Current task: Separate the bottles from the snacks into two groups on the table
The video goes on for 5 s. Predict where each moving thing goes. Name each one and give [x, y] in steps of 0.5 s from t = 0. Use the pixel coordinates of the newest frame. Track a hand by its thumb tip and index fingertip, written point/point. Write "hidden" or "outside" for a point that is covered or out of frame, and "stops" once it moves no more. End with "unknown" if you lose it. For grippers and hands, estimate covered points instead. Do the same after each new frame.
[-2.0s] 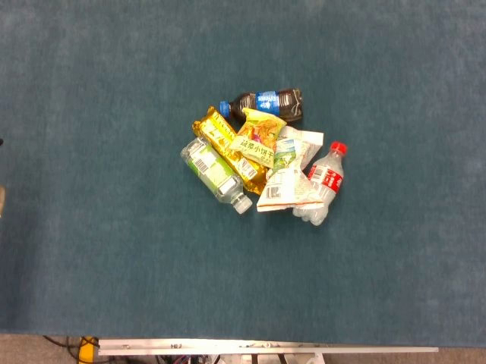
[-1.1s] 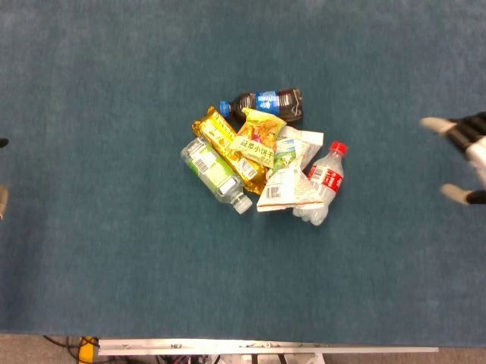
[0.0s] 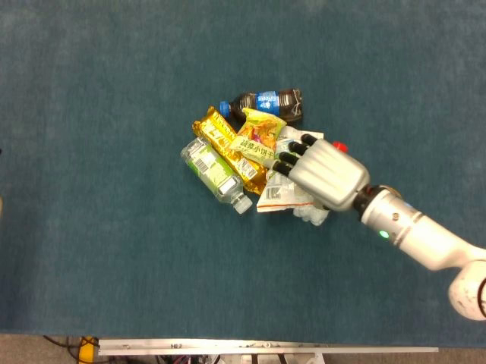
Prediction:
white snack bag: [291, 170] [292, 171] [262, 163] [210, 161] [185, 193] [174, 200] stops
small yellow-green cracker bag: [258, 137] [256, 136] [242, 127] [247, 127] [247, 129] [245, 128] [245, 128] [245, 128] [234, 126] [194, 123] [172, 128]
left robot hand: [0, 199]/[0, 151] outside [22, 194]/[30, 150] [58, 193]/[74, 150] [61, 190]/[77, 143] [71, 187]/[91, 136] [65, 188]/[83, 137] [30, 196]/[42, 142] [31, 199]/[42, 145] stops
right robot hand: [313, 203]/[266, 162] [289, 199]/[261, 170] [272, 197]/[242, 160] [225, 199]/[186, 163] [211, 193]/[144, 143] [263, 170]/[200, 113] [296, 171]/[242, 118] [262, 155]/[218, 108] [243, 144]/[215, 111] [212, 140]/[177, 100] [235, 153]/[182, 105]

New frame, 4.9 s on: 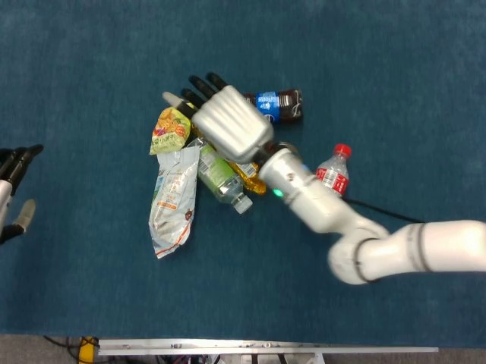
Pepsi bottle with blue cap: [264, 107] [264, 107] [264, 107] [264, 107] [264, 107] [264, 107] [264, 107] [264, 107] [264, 107] [264, 107] [283, 103]
empty Coca-Cola bottle with red cap: [327, 187] [327, 187] [327, 187] [333, 183] [361, 159] [386, 141] stops
left robot hand: [30, 202]/[41, 148] [37, 202]/[48, 148] [40, 203]/[51, 150] [37, 203]/[49, 151] [37, 203]/[49, 151] [46, 201]/[58, 149] [46, 200]/[58, 148] [38, 203]/[49, 150] [22, 208]/[30, 155] [18, 211]/[25, 156] [18, 211]/[24, 156]
right robot hand: [216, 144]/[165, 96] [307, 190]/[251, 143] [346, 212]/[287, 170] [352, 207]/[304, 172] [371, 177]/[338, 142] [393, 158]/[365, 119] [388, 162]/[348, 111] [344, 146]/[302, 86] [296, 135]/[255, 77] [282, 130]/[250, 84] [302, 121]/[276, 74]

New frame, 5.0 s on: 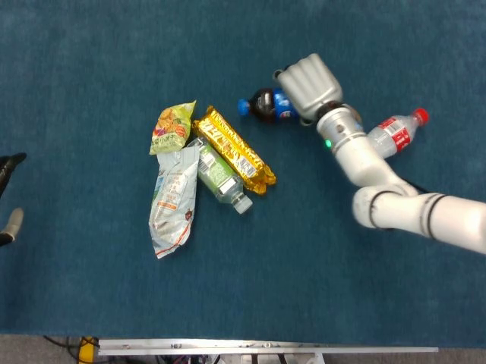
gold foil biscuit pack: [232, 149] [232, 149] [232, 149] [232, 149] [232, 149] [232, 149] [232, 149] [234, 137] [231, 116] [230, 107] [230, 107]
Pepsi bottle with blue cap: [283, 103] [339, 101] [345, 104] stops
left robot hand: [18, 211]/[24, 156] [31, 208]/[39, 155] [34, 208]/[43, 155] [31, 208]/[40, 155] [24, 211]/[32, 157] [18, 213]/[24, 158] stops
right robot hand: [302, 121]/[276, 74] [360, 121]/[337, 71] [359, 129]/[332, 77] [329, 167]/[288, 124] [301, 210]/[250, 178] [289, 221]/[240, 198] [285, 206]/[246, 185] [287, 194]/[251, 168] [289, 164]/[255, 127] [283, 178]/[239, 139] [254, 204]/[209, 173]

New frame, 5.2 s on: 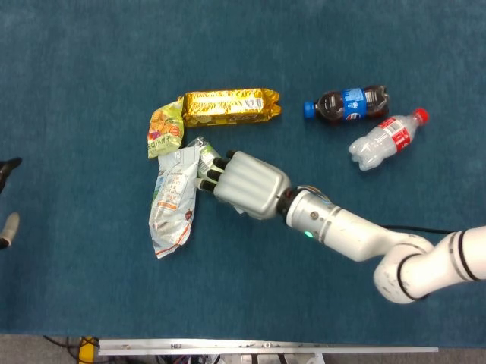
white snack bag: [174, 200] [174, 200] [169, 191] stops
clear bottle with green label: [215, 174] [215, 174] [212, 168] [212, 168] [212, 168] [212, 168] [212, 168] [212, 168] [216, 169] [225, 172] [232, 177]
left robot hand: [14, 215]/[20, 161] [10, 216]/[14, 161] [12, 210]/[18, 155] [52, 199]/[68, 147] [120, 197]/[149, 150] [188, 197]/[228, 156] [211, 194]/[251, 160] [190, 187]/[231, 152] [194, 187]/[234, 152] [210, 194]/[247, 162] [212, 200]/[246, 170]
right robot hand: [238, 209]/[197, 183] [231, 209]/[180, 176] [220, 199]/[165, 158] [251, 167]/[200, 119] [330, 147]/[290, 88] [392, 143]/[358, 79] [397, 146]/[363, 80] [399, 146]/[367, 80] [402, 147]/[369, 81] [406, 144]/[375, 78] [407, 143]/[377, 77]

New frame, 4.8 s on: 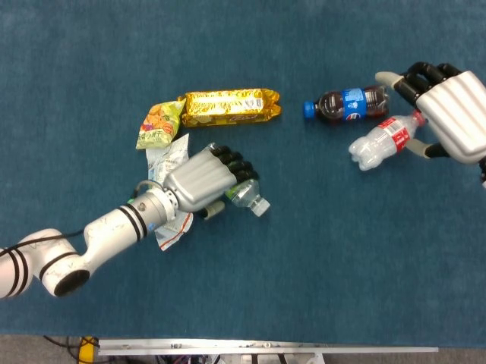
small yellow-green cracker bag: [160, 125] [160, 125] [160, 125] [163, 128] [167, 132] stops
clear bottle with green label: [232, 177] [232, 177] [232, 177] [241, 185] [259, 199] [270, 207] stops
left robot hand: [222, 205]/[256, 177] [197, 192]/[231, 161] [177, 185]/[206, 156] [179, 195]/[207, 169] [198, 214]/[229, 189] [193, 203]/[227, 168] [131, 154]/[157, 105] [102, 140]/[125, 88] [104, 145]/[127, 94] [103, 149]/[127, 100] [104, 154]/[129, 105]
right robot hand: [407, 143]/[377, 77] [406, 144]/[376, 78] [404, 146]/[374, 80] [405, 146]/[375, 80] [406, 147]/[376, 82] [390, 171]/[354, 108] [348, 209]/[297, 160] [309, 234]/[254, 183] [296, 229]/[247, 176] [288, 231]/[239, 177] [283, 230]/[235, 176]

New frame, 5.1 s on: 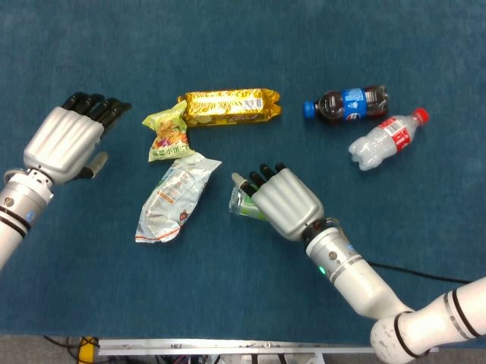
clear bottle with green label: [272, 206] [274, 200] [284, 195] [311, 189] [350, 190] [360, 187] stops
left robot hand: [104, 155]/[130, 105] [103, 157]/[129, 108] [104, 158]/[130, 109] [106, 159]/[132, 111] [113, 161]/[139, 113] [121, 158]/[147, 110] [148, 143]/[173, 93] [193, 136]/[220, 88] [215, 127]/[240, 77] [218, 127]/[240, 78] [220, 124]/[239, 76]
right robot hand: [283, 230]/[234, 176] [284, 222]/[238, 170] [294, 215]/[258, 174] [321, 208]/[288, 168] [365, 210]/[330, 168] [386, 203]/[342, 154] [396, 174]/[357, 119] [411, 165]/[376, 105] [419, 162]/[386, 98] [417, 164]/[385, 101] [421, 163]/[390, 99]

